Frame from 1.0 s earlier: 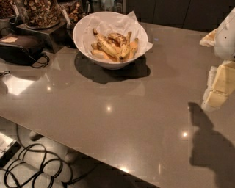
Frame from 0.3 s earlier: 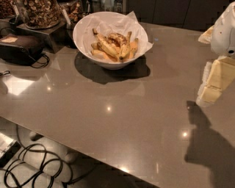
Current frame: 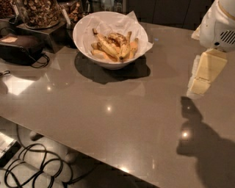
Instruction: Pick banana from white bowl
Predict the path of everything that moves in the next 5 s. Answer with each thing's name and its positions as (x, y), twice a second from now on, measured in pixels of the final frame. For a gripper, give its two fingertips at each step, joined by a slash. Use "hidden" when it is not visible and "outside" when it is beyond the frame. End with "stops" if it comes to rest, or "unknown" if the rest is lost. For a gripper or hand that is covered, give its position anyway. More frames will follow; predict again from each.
robot gripper with yellow fingers: (193, 98)/(191, 93) (187, 93)/(185, 88) (172, 83)/(172, 77) (156, 66)/(158, 62) (149, 59)/(152, 54) (137, 52)/(144, 46) (125, 46)/(135, 38) (120, 43)/(133, 33) (116, 39)/(131, 28) (114, 41)/(130, 29) (115, 43)/(130, 33)

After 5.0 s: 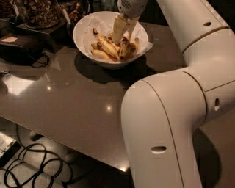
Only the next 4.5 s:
brown-spotted ripe banana: (122, 43) (122, 44) (122, 44) (124, 45) (129, 46) (139, 41) (146, 38) (148, 39) (145, 44) (131, 58)
robot gripper with yellow fingers: (115, 43)/(130, 33) (117, 46)/(129, 37) (118, 48)/(128, 40) (120, 50)/(129, 42) (125, 49)/(131, 42) (135, 44)/(141, 38) (142, 41)/(147, 35) (143, 42)/(149, 36) (140, 48)/(145, 41) (126, 61)/(132, 54)

